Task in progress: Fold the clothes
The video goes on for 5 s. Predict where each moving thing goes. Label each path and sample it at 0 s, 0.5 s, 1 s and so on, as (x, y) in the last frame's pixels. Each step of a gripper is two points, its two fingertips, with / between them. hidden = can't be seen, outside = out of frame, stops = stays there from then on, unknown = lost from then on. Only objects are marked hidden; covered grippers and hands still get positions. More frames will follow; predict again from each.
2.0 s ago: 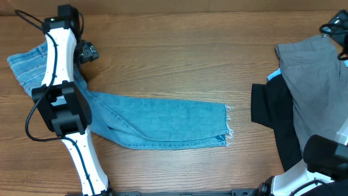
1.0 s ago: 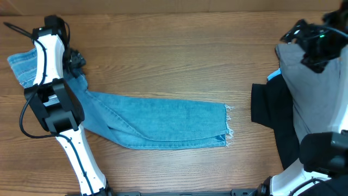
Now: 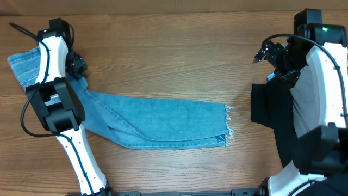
blue jeans: (119, 109) (119, 109) (119, 109) (120, 109) (128, 108) (125, 107) (126, 104) (141, 89) (142, 87) (133, 91) (128, 93)
robot's left gripper: (58, 81)/(78, 73) (60, 83)/(72, 78) (66, 80)/(67, 80) (62, 68)/(62, 68) (60, 54)/(60, 54) (53, 51)/(53, 51) (58, 56)/(58, 56) (81, 17)/(81, 17) (82, 18)/(83, 18) (62, 44)/(62, 44) (66, 45)/(66, 45)
robot's right gripper: (253, 62)/(274, 81) (258, 71)/(283, 92) (215, 105)/(240, 118) (211, 118)/(232, 130) (214, 126)/(221, 130) (214, 127)/(216, 128) (226, 120)/(226, 120) (232, 82)/(232, 82) (232, 86)/(232, 86) (219, 104)/(219, 104) (220, 102)/(220, 102)

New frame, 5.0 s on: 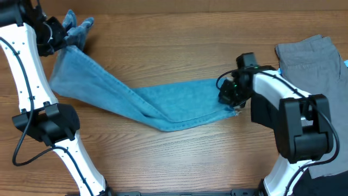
blue jeans: (128, 93) (160, 78) (160, 81) (146, 87) (145, 87) (143, 87) (141, 86) (137, 85) (138, 86) (135, 86) (131, 86)
robot's left gripper: (66, 45)/(66, 45) (106, 34)/(108, 33) (76, 58)/(81, 55) (45, 70)/(58, 58) (74, 47)/(99, 34) (85, 63)/(108, 57) (84, 61)/(91, 59) (50, 40)/(51, 40) (27, 51)/(48, 33) (85, 55)/(108, 48) (71, 63)/(87, 57)
robot's right gripper: (220, 102)/(220, 102) (251, 90)/(251, 90) (261, 89)/(261, 89) (255, 90)/(255, 90) (249, 90)/(249, 90) (245, 92)/(245, 92) (245, 93)/(245, 93) stops

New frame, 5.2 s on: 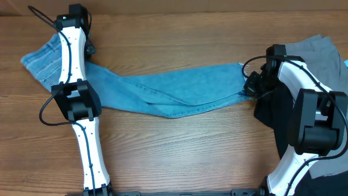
blue jeans: (130, 87) (126, 82) (128, 83) (131, 83) (135, 84) (144, 81) (147, 76) (136, 76) (132, 81) (117, 80) (108, 84)
robot's left gripper: (77, 62)/(79, 61) (55, 49)/(55, 49) (50, 44)/(51, 44) (51, 44)/(51, 44) (56, 43)/(56, 43) (89, 22)/(89, 22) (90, 26)/(91, 26) (52, 56)/(54, 55) (53, 63)/(53, 63) (36, 53)/(36, 52) (22, 49)/(22, 49)
robot's right gripper: (247, 95)/(247, 95) (244, 94)/(244, 94) (243, 78)/(243, 78) (220, 77)/(220, 77) (221, 82)/(221, 82) (229, 80)/(229, 80) (241, 81)/(241, 81) (241, 81)/(241, 81) (240, 81)/(240, 81) (250, 80)/(250, 80) (241, 81)/(255, 90)

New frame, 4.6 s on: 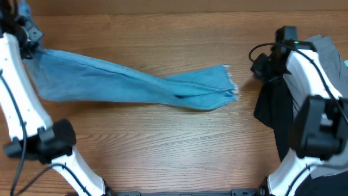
blue jeans: (114, 79) (106, 85) stops
robot's right gripper: (254, 75)/(254, 75) (231, 82)/(249, 93) (202, 88)/(221, 101) (203, 80)/(220, 95) (202, 80)/(212, 89) (202, 81)/(208, 87) (206, 85)/(206, 85) (212, 83)/(212, 83) (222, 89)/(222, 89) (217, 95)/(225, 100) (210, 92)/(229, 104)

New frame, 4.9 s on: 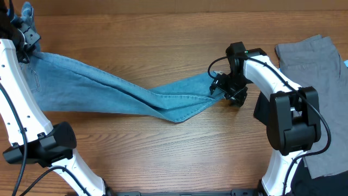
blue jeans: (106, 88) (106, 88) (106, 89) (106, 89) (116, 81) (133, 86) (144, 73) (147, 88) (129, 89) (111, 87) (111, 87)
robot's left gripper: (25, 51)/(26, 51) (25, 52)/(26, 51) (25, 52)/(26, 51) (25, 52)/(26, 51) (21, 47)/(21, 46) (2, 57)/(2, 57) (8, 54)/(8, 54) outside (18, 48)/(30, 34) (34, 73)/(57, 57) (44, 84)/(64, 71)
robot's right gripper: (212, 94)/(230, 105) (205, 92)/(223, 104) (205, 96)/(215, 103) (215, 103)/(215, 103) (241, 89)/(241, 89) (262, 91)/(262, 91) (270, 77)/(270, 77) (275, 95)/(275, 95) (259, 46)/(270, 65) (243, 65)/(262, 83) (235, 84)/(252, 94)

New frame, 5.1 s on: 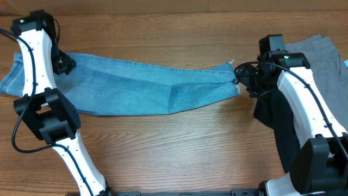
blue jeans: (111, 87) (111, 87) (111, 85) (111, 85) (110, 85) (110, 85) (110, 85) (110, 85) (110, 85) (109, 82) (105, 75)
robot's left gripper: (47, 88)/(68, 76) (51, 97)/(71, 83) (40, 103)/(59, 87) (51, 98)/(54, 96) (46, 99)/(49, 97) (42, 103)/(49, 96) (43, 103)/(51, 95) (43, 103)/(51, 95) (42, 103)/(52, 95) (43, 104)/(53, 94) (44, 104)/(54, 93)
robot's right gripper: (231, 82)/(249, 93) (222, 85)/(240, 95) (229, 75)/(237, 79) (239, 69)/(239, 69) (205, 78)/(221, 86) (197, 81)/(211, 88) (200, 83)/(210, 89) (197, 80)/(215, 89) (207, 85)/(214, 90) (219, 85)/(219, 85) (226, 56)/(226, 56)

